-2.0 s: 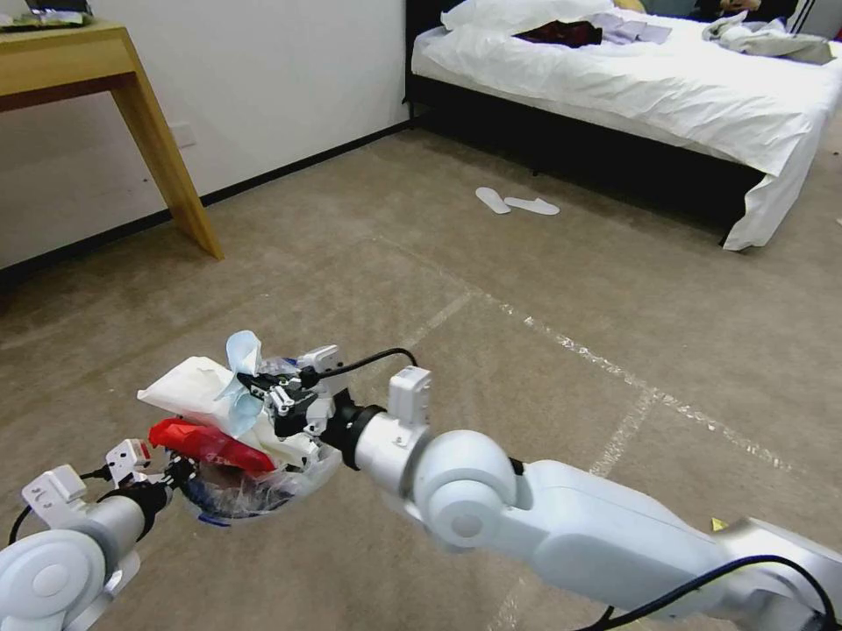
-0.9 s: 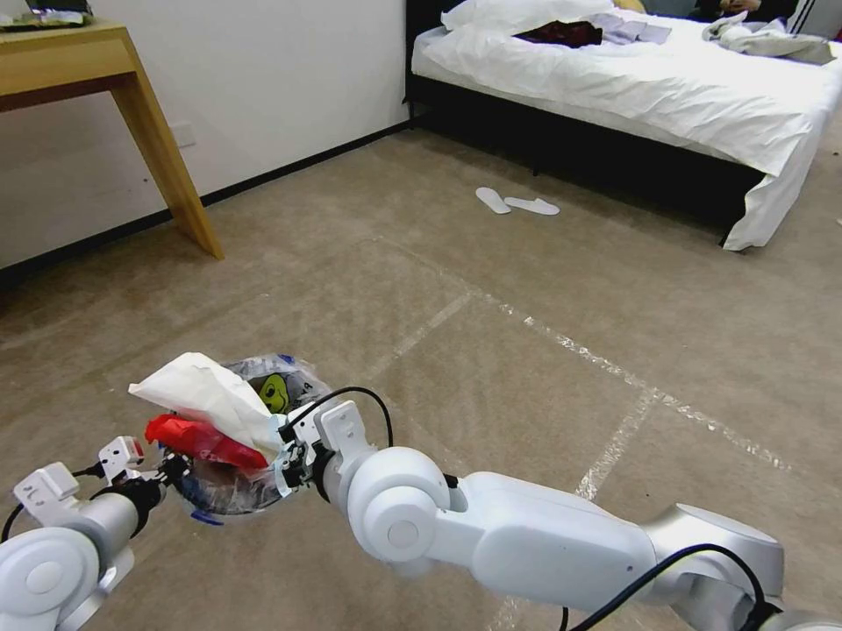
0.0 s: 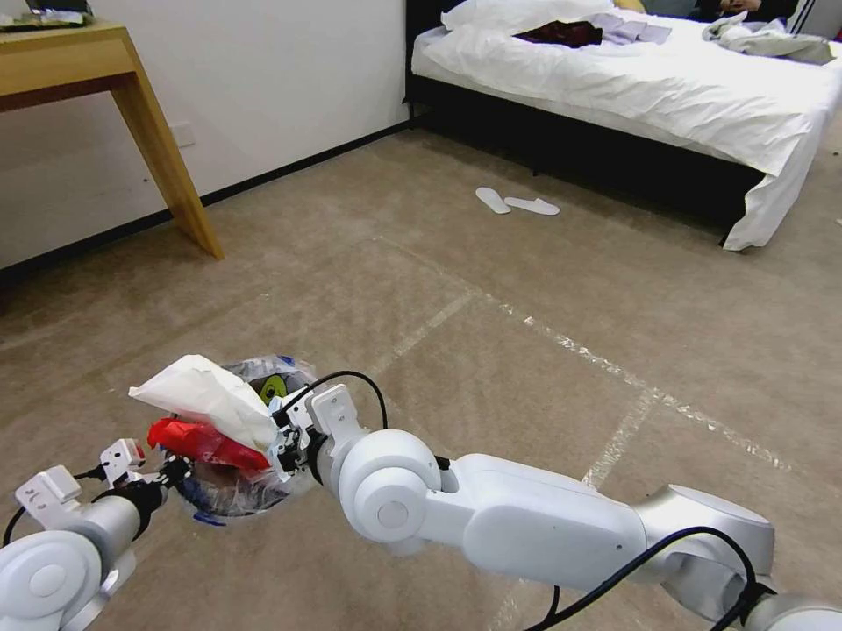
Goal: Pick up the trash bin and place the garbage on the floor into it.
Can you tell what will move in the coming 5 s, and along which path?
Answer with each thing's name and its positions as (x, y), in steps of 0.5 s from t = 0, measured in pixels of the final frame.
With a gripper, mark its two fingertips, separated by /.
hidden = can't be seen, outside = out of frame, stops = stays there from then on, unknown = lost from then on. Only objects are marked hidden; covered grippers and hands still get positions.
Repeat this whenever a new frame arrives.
trash bin with plastic liner: (251, 436) (250, 438) (250, 439) (248, 441) (244, 442) (235, 439) (234, 436) (241, 439) stops
light blue face mask: (282, 440) (278, 446) (275, 446) (273, 449) (269, 449) (258, 444) (255, 442) (261, 443) stops
white paper bag: (210, 402) (208, 402) (206, 402) (203, 403) (195, 403) (182, 398) (178, 396) (185, 397) stops
red wrapper: (207, 444) (205, 446) (205, 447) (203, 447) (197, 448) (184, 446) stops
robot's left gripper: (198, 450)/(198, 450) (197, 452)/(197, 451) (197, 452)/(197, 452) (195, 453)/(195, 453) (190, 455)/(191, 455) (170, 451)/(170, 451) (171, 450)/(171, 450) (178, 450)/(178, 449) stops
robot's right gripper: (288, 430)/(288, 430) (300, 431)/(275, 444) (313, 423)/(256, 455) (306, 401)/(242, 434) (306, 337)/(236, 355) (562, 181)/(504, 180) (698, 244)/(625, 246) (697, 318)/(626, 314) stops

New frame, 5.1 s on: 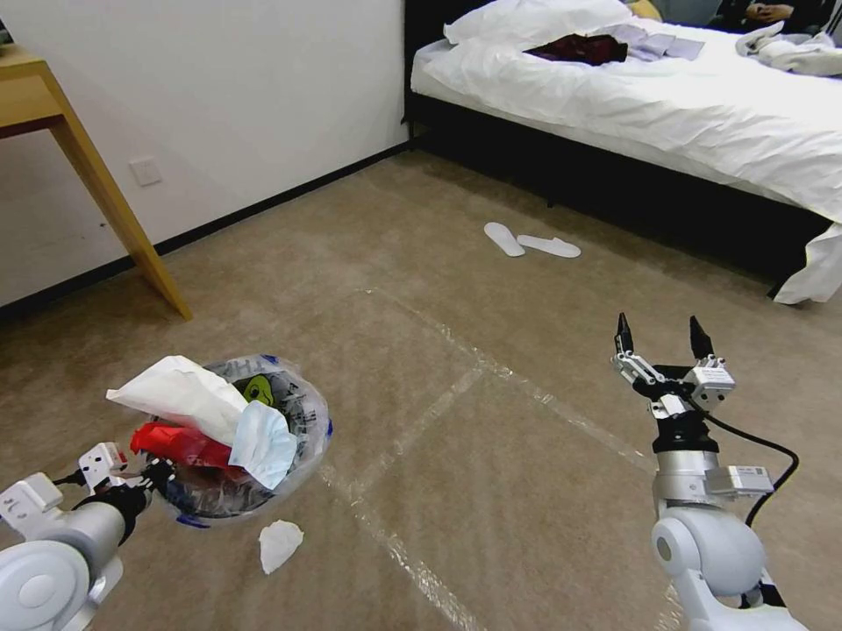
robot's right gripper: (695, 321)/(625, 317) (691, 323)/(621, 319) (684, 326)/(616, 322) (680, 327)/(612, 323) (670, 324)/(604, 320) (662, 321)/(598, 318) (660, 320)/(596, 317) (657, 321)/(594, 318) (647, 320)/(585, 318) stops

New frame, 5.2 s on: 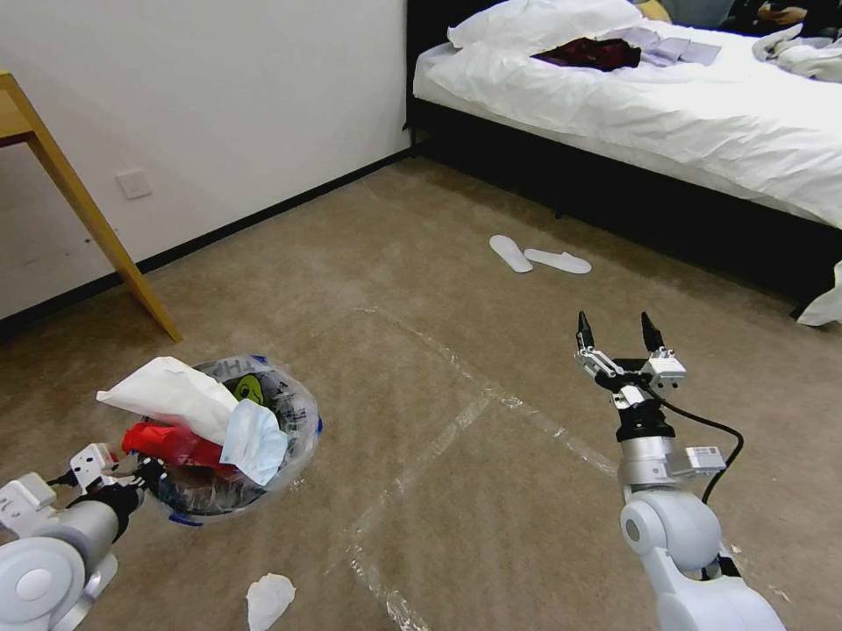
robot's right gripper: (646, 317)/(584, 315) (645, 318)/(583, 316) (644, 319)/(582, 317) (644, 321)/(582, 319) (644, 321)/(582, 319) (642, 322)/(579, 321) (641, 325)/(578, 324) (640, 326)/(575, 326) (635, 330)/(572, 331) (636, 333)/(573, 334) (640, 338)/(578, 337)

